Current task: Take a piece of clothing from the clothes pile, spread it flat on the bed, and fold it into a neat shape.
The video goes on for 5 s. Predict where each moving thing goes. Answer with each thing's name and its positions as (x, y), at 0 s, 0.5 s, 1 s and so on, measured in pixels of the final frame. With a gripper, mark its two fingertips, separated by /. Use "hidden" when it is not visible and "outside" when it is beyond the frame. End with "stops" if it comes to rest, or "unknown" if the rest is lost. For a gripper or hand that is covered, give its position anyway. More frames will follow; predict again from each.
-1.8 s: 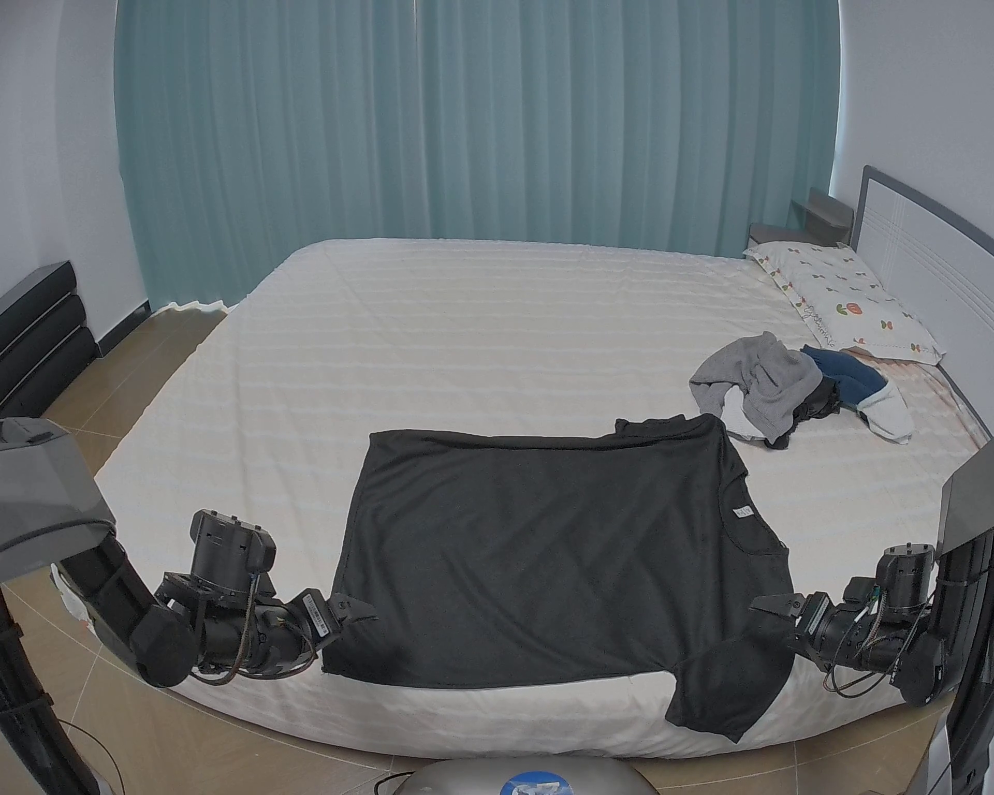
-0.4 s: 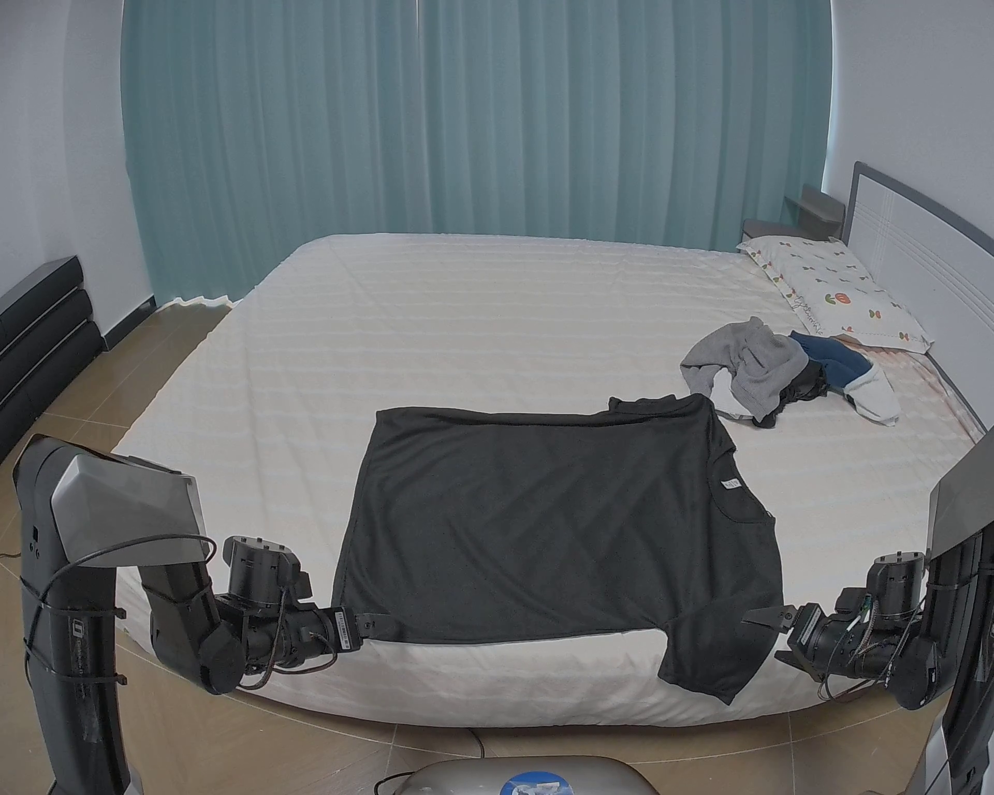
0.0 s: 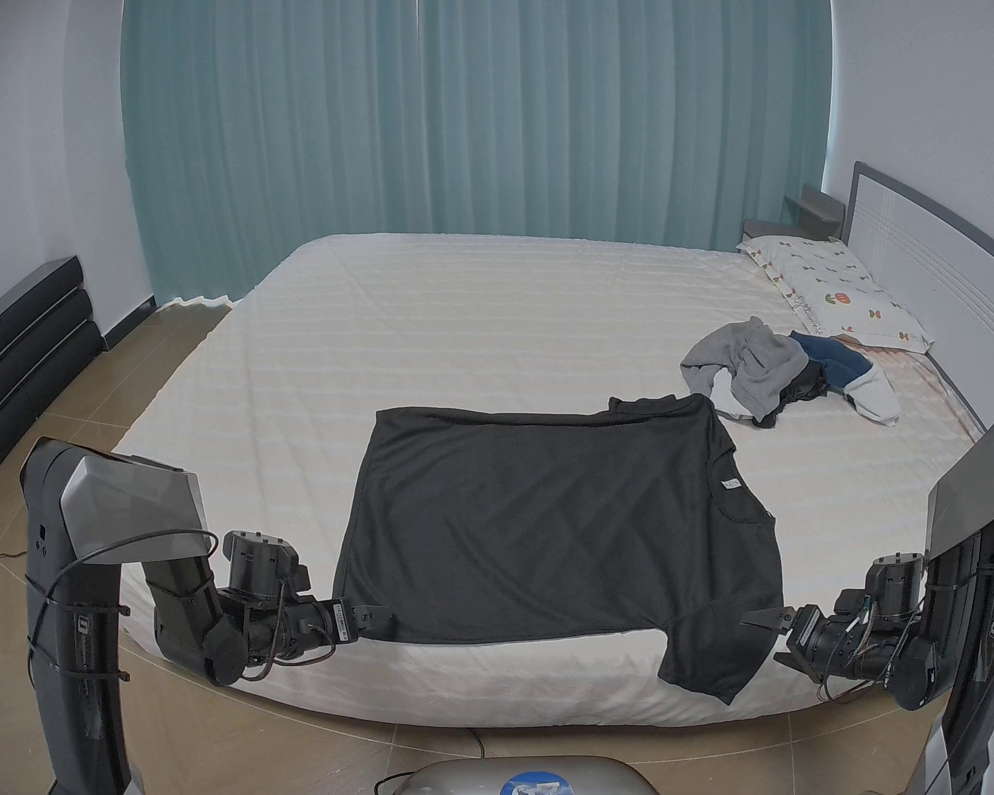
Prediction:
robot's left gripper: (324, 618)/(382, 610) (335, 620)/(393, 614) (351, 622)/(372, 620) (355, 609)/(358, 609) (350, 608)/(353, 607) (350, 609)/(353, 608) (345, 602)/(348, 601) stops
robot's right gripper: (748, 612)/(778, 649) (747, 614)/(777, 651) (746, 615)/(777, 652) (753, 586)/(783, 622) (756, 562)/(788, 595) (753, 564)/(782, 590) (770, 545)/(772, 546) (756, 519)/(782, 542) (766, 550)/(795, 579) (748, 567)/(777, 592) (773, 590)/(775, 592)

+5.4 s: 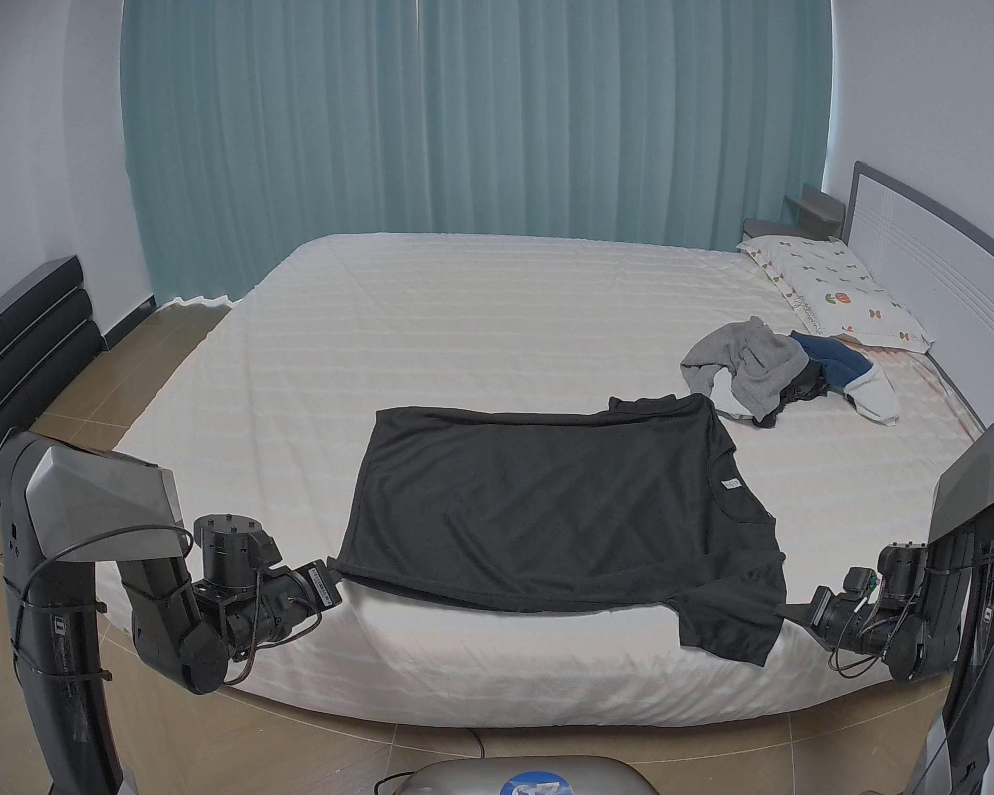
black T-shirt: (562, 514) (565, 522) (564, 531) (563, 540) (559, 554) (559, 555) (560, 545) (555, 538) stops
robot's left gripper: (334, 577)/(337, 576) (341, 593)/(344, 592) (310, 616)/(313, 615) (294, 641)/(297, 641) (274, 655)/(277, 656) (267, 684)/(270, 685) (269, 628)/(272, 627) (277, 574)/(280, 572) (292, 555)/(295, 553) (313, 549)/(315, 547) (321, 553)/(327, 549)
robot's right gripper: (781, 605)/(782, 606) (789, 616)/(790, 617) (798, 623)/(800, 624) (798, 648)/(800, 649) (800, 685)/(802, 685) (806, 697)/(808, 697) (819, 634)/(821, 634) (809, 545)/(811, 546) (793, 528)/(795, 529) (771, 511)/(773, 513) (761, 524)/(763, 525)

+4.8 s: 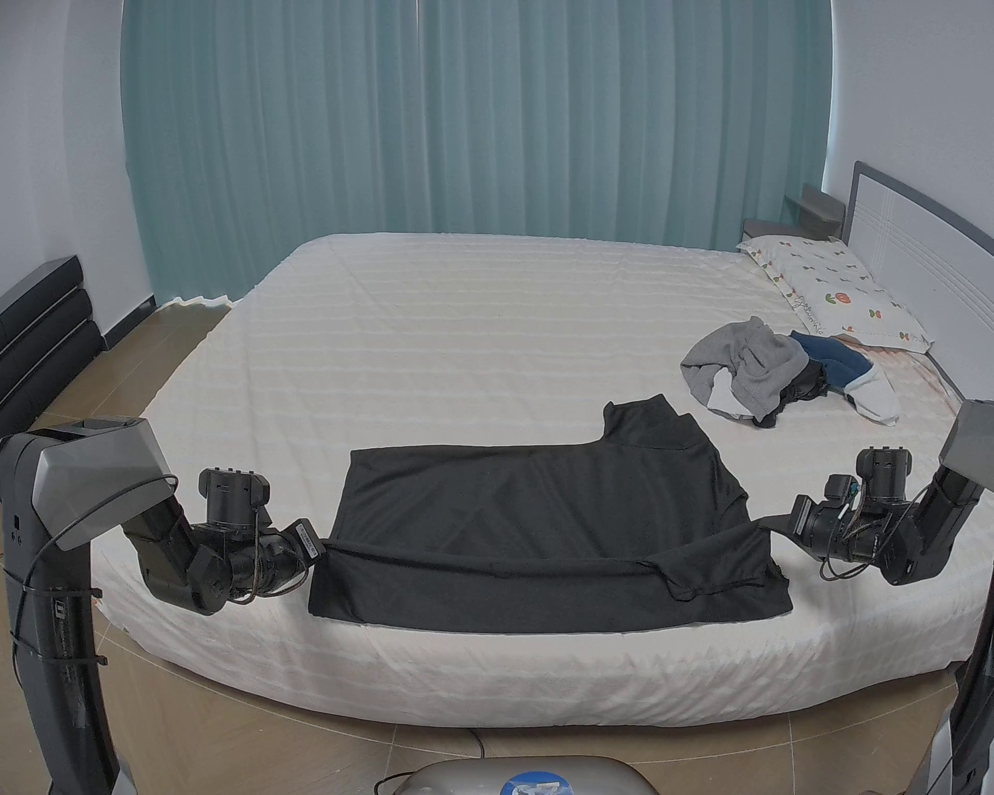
black T-shirt: (553, 534) (553, 534) (553, 534) (553, 534) (553, 534) (553, 534) (553, 534) (553, 534) (553, 536) (553, 539) (552, 560)
robot's left gripper: (321, 551)/(324, 550) (303, 567)/(349, 535) (304, 567)/(346, 526) (303, 569)/(344, 527) (303, 570)/(344, 528) (303, 570)/(345, 528) (303, 570)/(344, 528) (303, 571)/(345, 529) (304, 571)/(345, 529) (300, 561)/(341, 517) (310, 560)/(350, 515)
robot's right gripper: (764, 519)/(766, 520) (749, 506)/(772, 531) (748, 512)/(770, 566) (712, 531)/(739, 582) (705, 546)/(734, 595) (706, 552)/(727, 584) (723, 568)/(725, 571) (722, 586)/(724, 588) (714, 554)/(748, 599) (747, 515)/(774, 565) (744, 522)/(771, 571)

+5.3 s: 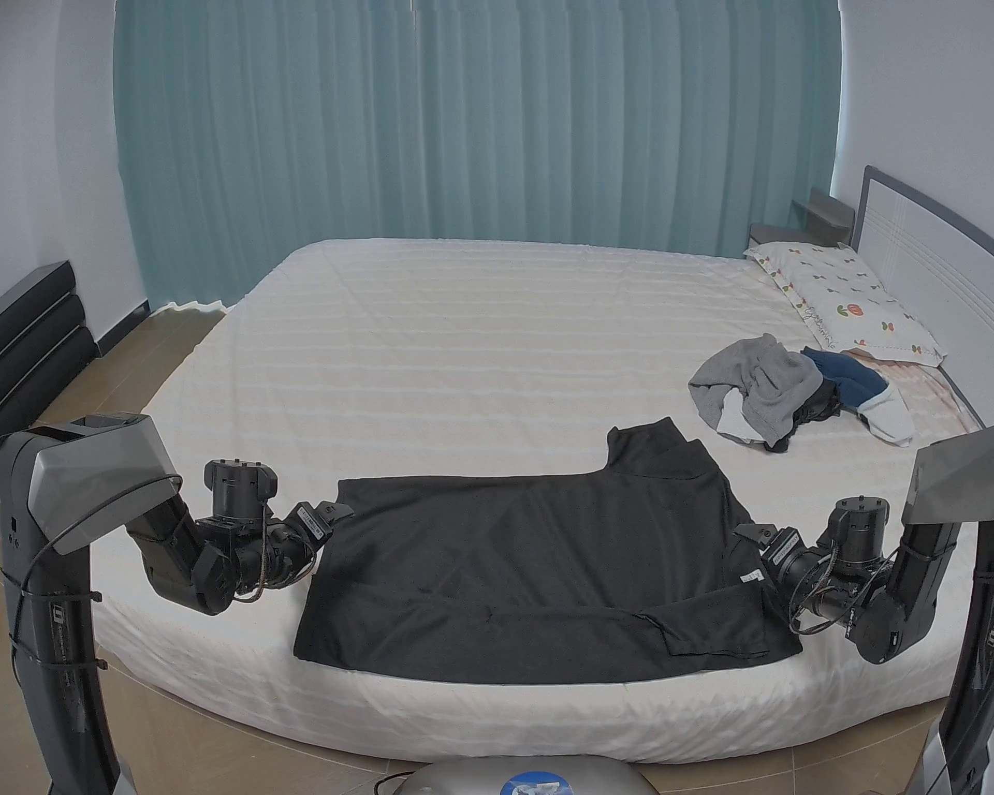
black T-shirt: (551, 573) (531, 579) (531, 606) stops
robot's left gripper: (310, 558)/(351, 514) (300, 532)/(337, 484) (299, 521)/(336, 473) (291, 515)/(328, 464) (295, 516)/(337, 475) (301, 512)/(346, 480) (302, 518)/(347, 489) (316, 504)/(319, 503) (316, 504)/(319, 502) (316, 513)/(319, 511) (315, 515)/(318, 513)
robot's right gripper: (744, 524)/(770, 573) (741, 527)/(768, 575) (738, 529)/(765, 577) (737, 533)/(764, 580) (735, 538)/(762, 585) (730, 547)/(758, 593) (724, 550)/(753, 596) (722, 536)/(751, 581) (697, 480)/(736, 513) (682, 443)/(723, 467) (672, 452)/(712, 475)

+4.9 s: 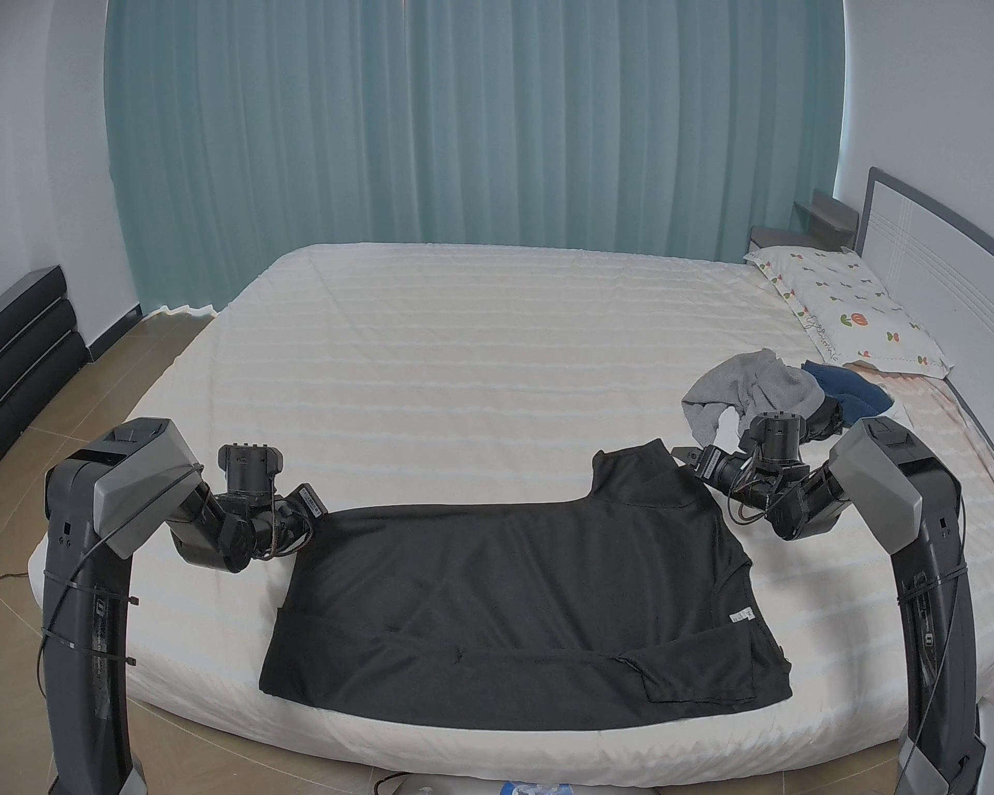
black T-shirt: (531, 610) (531, 610) (531, 609) (528, 609) (525, 609) (525, 627) (525, 638) stops
robot's left gripper: (316, 515)/(318, 513) (315, 514)/(318, 512) (311, 494)/(313, 492) (297, 481)/(300, 479) (293, 494)/(296, 492) (282, 533)/(285, 533) (283, 575)/(286, 576) (257, 585)/(315, 601) (261, 561)/(318, 556) (292, 563)/(343, 549) (303, 557)/(306, 556)
robot's right gripper: (675, 448)/(715, 471) (690, 465)/(699, 471) (709, 456)/(711, 457) (731, 454)/(733, 455) (747, 476)/(749, 478) (761, 543)/(763, 544) (758, 595)/(760, 595) (742, 596)/(772, 601) (746, 538)/(774, 571) (739, 533)/(763, 572) (728, 522)/(757, 558)

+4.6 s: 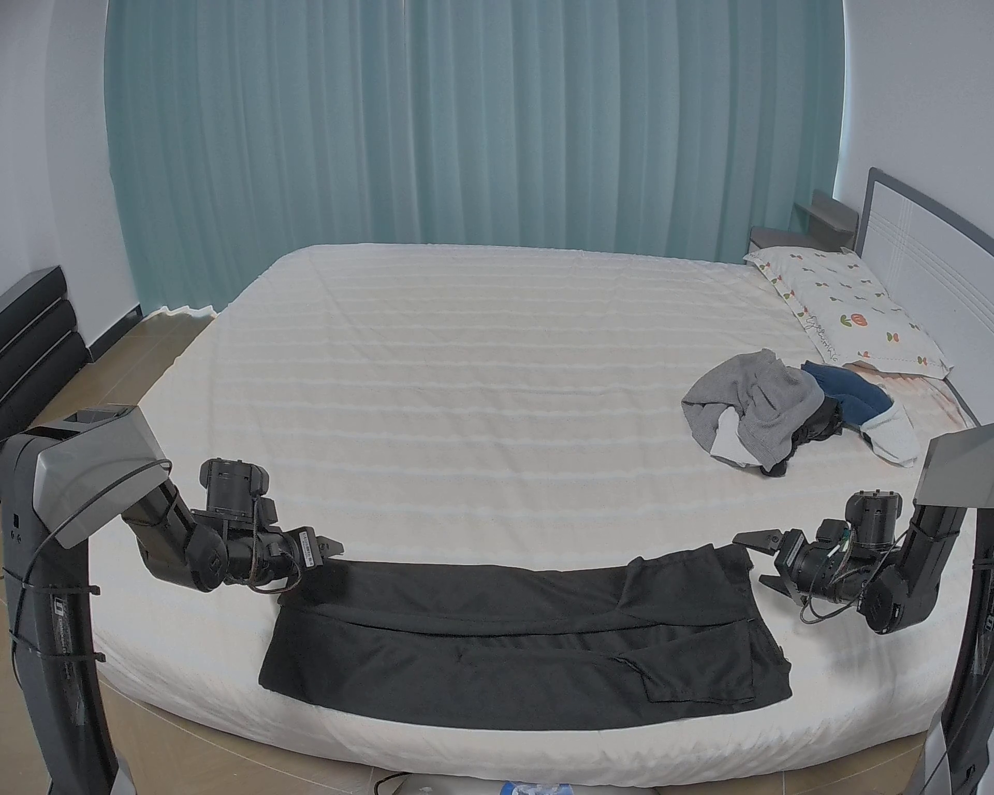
robot's left gripper: (299, 560)/(335, 551) (300, 557)/(303, 556) (297, 563)/(300, 562) (293, 568)/(296, 567) (269, 572)/(326, 562) (269, 567)/(325, 556) (269, 568)/(326, 557) (268, 567)/(325, 556) (266, 565)/(322, 554) (262, 554)/(317, 542) (249, 551)/(303, 537)
robot's right gripper: (738, 533)/(763, 570) (726, 520)/(755, 556) (731, 543)/(733, 546) (748, 543)/(749, 545) (725, 508)/(753, 543) (701, 547)/(736, 567) (701, 565)/(734, 580) (728, 577)/(730, 578) (736, 590)/(738, 591) (730, 565)/(760, 590) (735, 559)/(764, 586)

